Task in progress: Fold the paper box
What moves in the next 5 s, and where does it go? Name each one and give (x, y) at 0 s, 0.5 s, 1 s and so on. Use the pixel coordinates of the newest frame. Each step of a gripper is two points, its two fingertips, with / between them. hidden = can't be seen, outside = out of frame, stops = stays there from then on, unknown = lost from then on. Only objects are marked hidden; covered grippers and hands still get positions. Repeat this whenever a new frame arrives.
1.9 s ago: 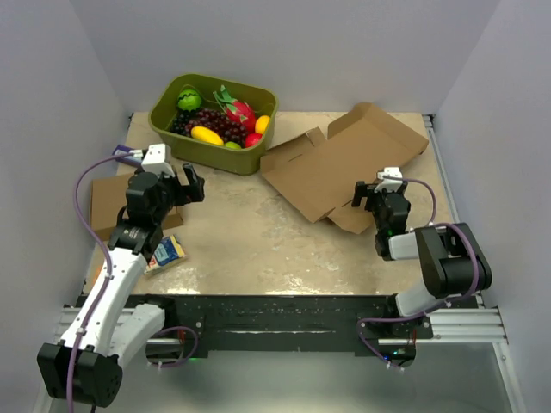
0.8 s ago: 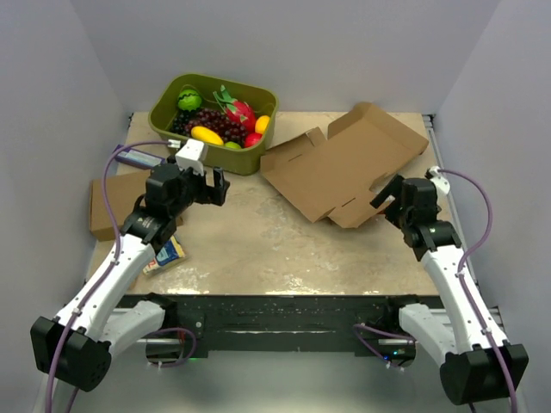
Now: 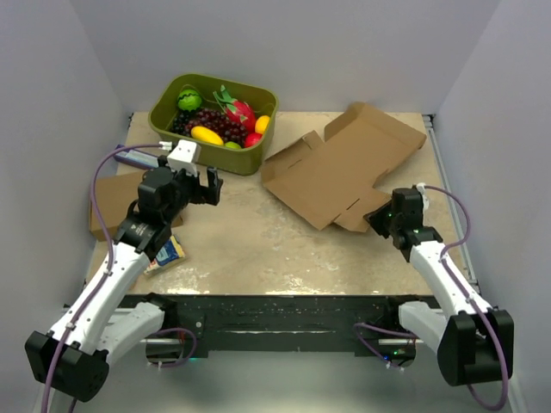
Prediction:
foldable brown cardboard box blank: (342, 167) (359, 151) (377, 87) (316, 113) (298, 131) (293, 126) (291, 127) (292, 138) (292, 153) (288, 174) (277, 173)
robot's left gripper: (191, 172)/(221, 180) (202, 174)/(230, 183) (211, 145)/(238, 159) (202, 128)/(228, 142) (193, 132)/(224, 159) (277, 130)/(292, 166) (305, 51)/(319, 99) (302, 61)/(316, 108) (306, 66)/(319, 112) (319, 113)/(327, 145) (303, 130)/(306, 146)
robot's right gripper: (366, 216)/(366, 217) (381, 179)/(381, 180) (380, 134)/(380, 134) (360, 143)/(360, 143) (349, 142)/(349, 142) (337, 151)/(337, 151) (338, 129)/(339, 129) (346, 121)/(346, 121) (346, 154)/(346, 154) (331, 168)/(331, 168) (321, 167)/(321, 167)

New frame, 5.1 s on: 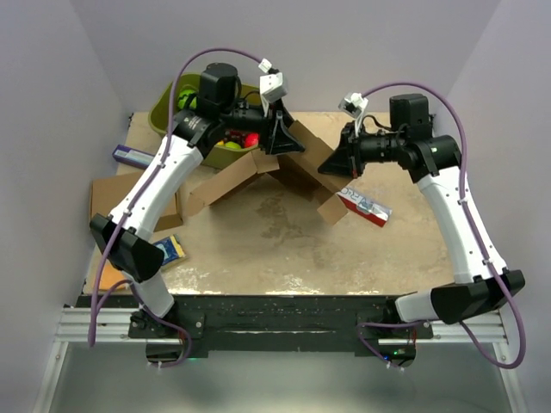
foldable brown cardboard box blank: (275, 173) (271, 176) (251, 159) (247, 156) (244, 165) (239, 169) (238, 180) (249, 176) (253, 188) (249, 217) (246, 222)
robot's left gripper: (304, 134)/(306, 147) (302, 147)/(302, 147) (243, 96)/(243, 96) (235, 100)/(235, 100) (231, 106)/(231, 106) (230, 113)/(230, 113) (220, 106)/(222, 113) (146, 87)/(179, 97) (238, 109)/(264, 141) (269, 127)/(289, 156) (284, 143)/(285, 144)
robot's right gripper: (320, 167)/(320, 167) (315, 163)/(328, 143) (338, 150)/(367, 131) (319, 173)/(340, 158) (308, 160)/(326, 139) (299, 155)/(306, 140) (298, 144)/(298, 144) (318, 138)/(318, 138) (304, 155)/(304, 154) (301, 159)/(301, 159) (299, 162)/(300, 161)

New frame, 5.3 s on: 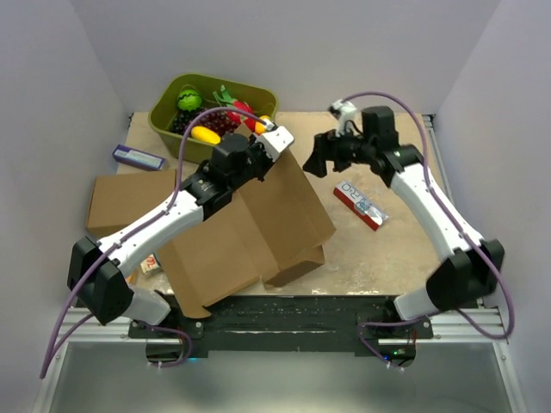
foldable brown cardboard box blank: (244, 226) (245, 220) (253, 222) (260, 226) (267, 229) (270, 236) (275, 246) (279, 252) (281, 256) (280, 258) (276, 260)
robot's left gripper: (273, 151)/(273, 151) (236, 133)/(236, 133) (237, 134)/(237, 134) (230, 143)/(230, 143) (229, 152)/(229, 152) (233, 159)/(233, 159) (244, 165)/(244, 165) (249, 169)/(249, 169) (250, 172)/(250, 172) stops
robot's right gripper: (304, 167)/(325, 156) (318, 191)/(339, 192) (309, 207)/(334, 211) (319, 206)/(336, 210) (351, 203)/(361, 206) (342, 184)/(368, 187) (309, 181)/(334, 170) (283, 173)/(296, 152) (284, 184)/(295, 163) (285, 187)/(298, 163) (287, 184)/(289, 180)

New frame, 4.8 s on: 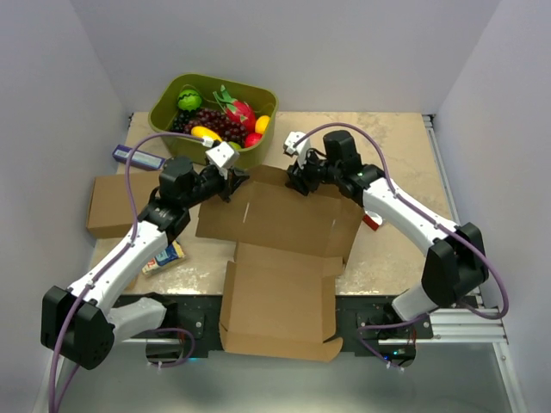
foldable brown cardboard box blank: (280, 259) (269, 263) (267, 265) (267, 265) (267, 265) (267, 265) (266, 265) (260, 268) (255, 257) (256, 264) (255, 264)
robot's left gripper: (249, 174)/(249, 174) (236, 166)/(252, 179) (233, 170)/(253, 177) (245, 174)/(261, 179) (257, 176)/(270, 182) (257, 185)/(268, 190) (267, 178)/(271, 180) (266, 184)/(266, 184) (247, 167)/(247, 167) (248, 177)/(248, 177) (245, 176)/(245, 176)
robot's right gripper: (287, 184)/(292, 173) (286, 182)/(287, 181) (282, 190)/(286, 185) (293, 205)/(313, 197) (298, 213)/(318, 205) (297, 214)/(316, 206) (299, 218)/(317, 210) (295, 218)/(311, 217) (287, 194)/(296, 212) (297, 176)/(297, 202) (300, 163)/(297, 190)

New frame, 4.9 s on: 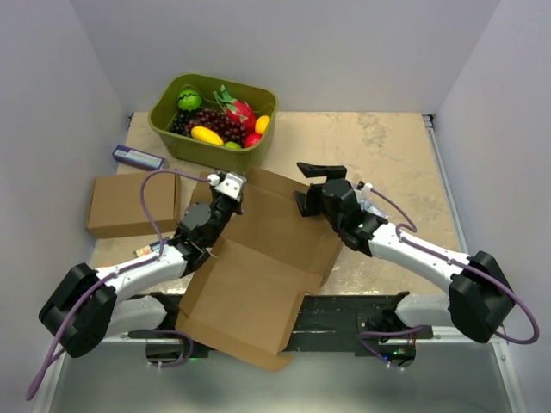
foldable brown cardboard box blank: (256, 264) (254, 261) (256, 254) (258, 253) (277, 249) (307, 243) (318, 243) (325, 242) (320, 241) (316, 240) (308, 238)
robot's left gripper: (245, 177)/(245, 177) (245, 174)/(245, 174) (247, 171)/(247, 171) (254, 174)/(254, 174) (246, 173)/(266, 193) (243, 178)/(268, 192) (239, 191)/(260, 198) (219, 196)/(242, 198) (226, 209)/(247, 214) (243, 213)/(243, 213) (228, 200)/(228, 200)
robot's right gripper: (300, 163)/(297, 190) (294, 162)/(291, 190) (293, 161)/(292, 190) (295, 168)/(295, 186) (299, 177)/(299, 177) (300, 179)/(300, 179) (311, 185)/(311, 185) (314, 184)/(314, 184) (315, 185)/(315, 185) (312, 184)/(312, 185) (294, 182)/(294, 182)

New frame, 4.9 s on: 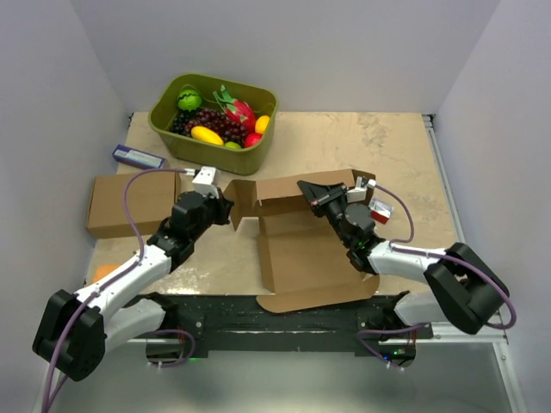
robot's left gripper: (232, 201)/(232, 201) (233, 204)/(233, 204) (255, 212)/(255, 212) (258, 212)/(269, 215) (226, 199)/(249, 206) (211, 213)/(234, 213) (239, 211)/(256, 218) (245, 208)/(261, 219) (252, 209)/(268, 224) (248, 205)/(267, 219) (247, 199)/(260, 207)

